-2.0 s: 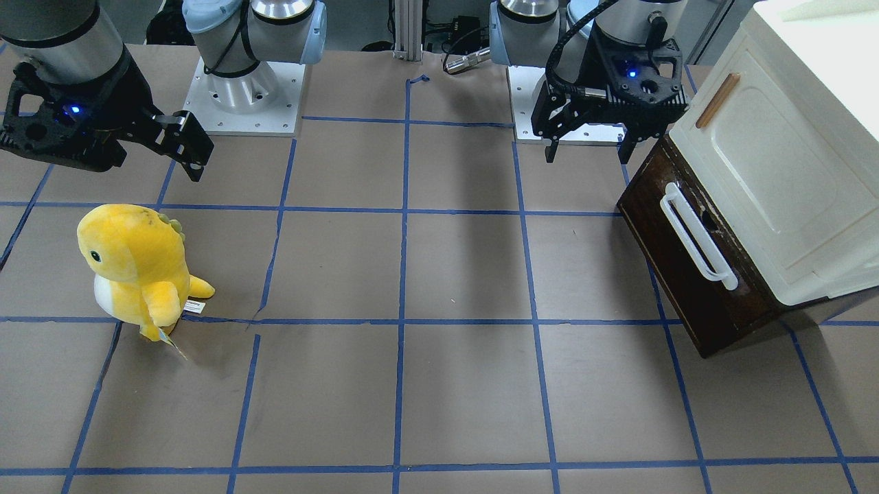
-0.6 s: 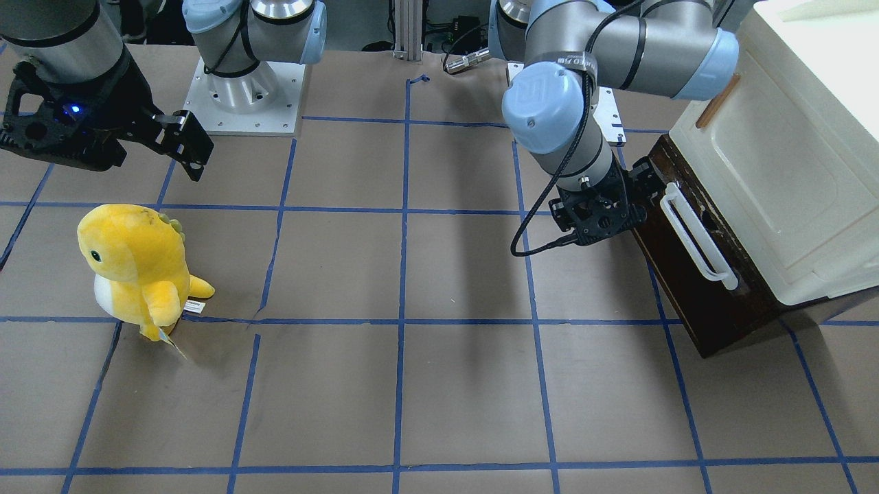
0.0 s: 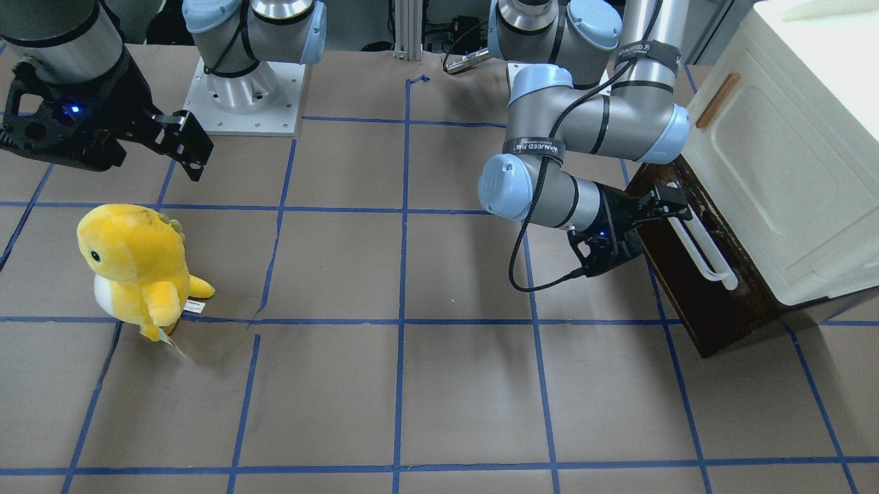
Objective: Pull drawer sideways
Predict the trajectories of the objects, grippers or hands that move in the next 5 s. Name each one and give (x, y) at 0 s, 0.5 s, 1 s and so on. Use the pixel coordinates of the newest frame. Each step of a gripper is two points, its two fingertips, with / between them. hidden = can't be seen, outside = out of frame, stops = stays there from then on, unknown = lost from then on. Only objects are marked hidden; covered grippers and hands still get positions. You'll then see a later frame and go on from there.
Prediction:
robot's left gripper: (689, 214)/(644, 239) (703, 230)/(662, 252) (713, 239)/(675, 259) (713, 240)/(683, 255) (712, 242)/(691, 252) (710, 243)/(694, 251) (708, 245)/(698, 250) (707, 251)/(698, 255) (705, 252)/(696, 257) (698, 256)/(690, 260) (692, 259)/(683, 263)

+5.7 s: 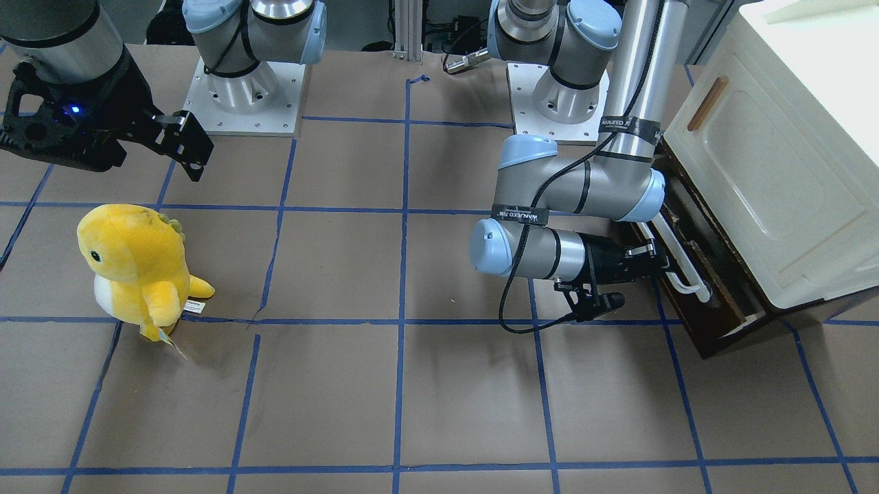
robot's left gripper: (679, 266)/(670, 270) (678, 268)/(669, 272) (670, 273)/(668, 274) (669, 271)/(666, 272) (684, 259)/(651, 273) (692, 251)/(656, 268) (683, 257)/(673, 262) (684, 258)/(675, 262) (684, 259)/(675, 263) (682, 262)/(673, 266) (678, 264)/(669, 268)

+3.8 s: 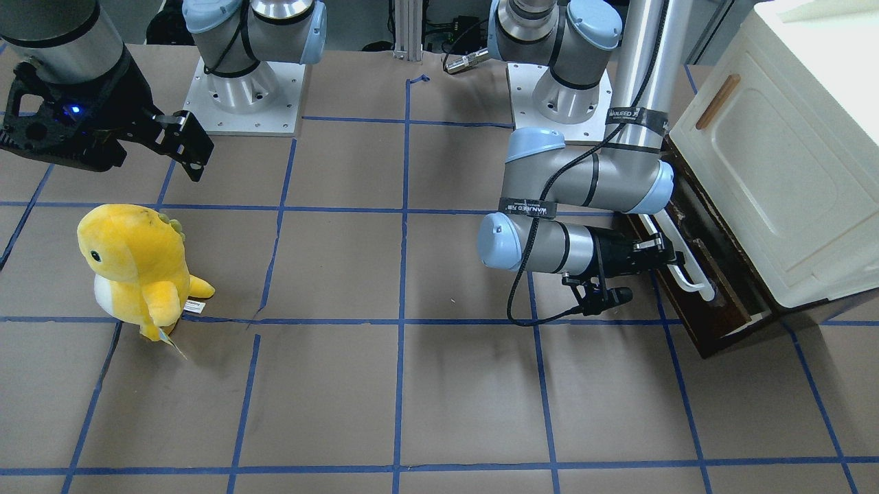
dark brown drawer with white handle: (739, 237) (736, 238) (733, 240) (730, 241) (727, 241) (723, 242) (719, 243) (714, 244) stops
robot's left gripper: (685, 258)/(675, 263) (683, 260)/(674, 264) (681, 263)/(672, 267) (676, 266)/(667, 270) (669, 269)/(660, 272) (669, 271)/(660, 275) (664, 272)/(655, 276) (658, 275)/(649, 279) (655, 277)/(646, 281) (658, 274)/(638, 281) (645, 273)/(591, 283)

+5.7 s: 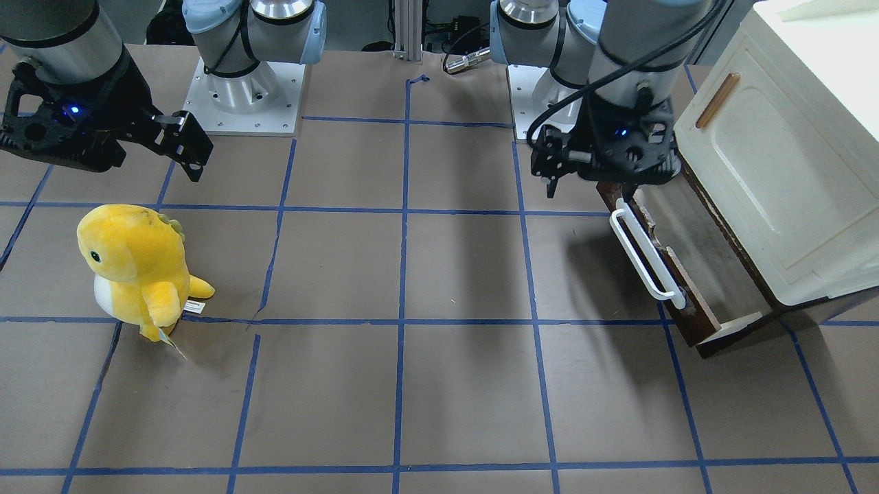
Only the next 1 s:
robot's left gripper: (624, 197)/(554, 195) (660, 155)/(590, 151) (662, 159)/(592, 155)

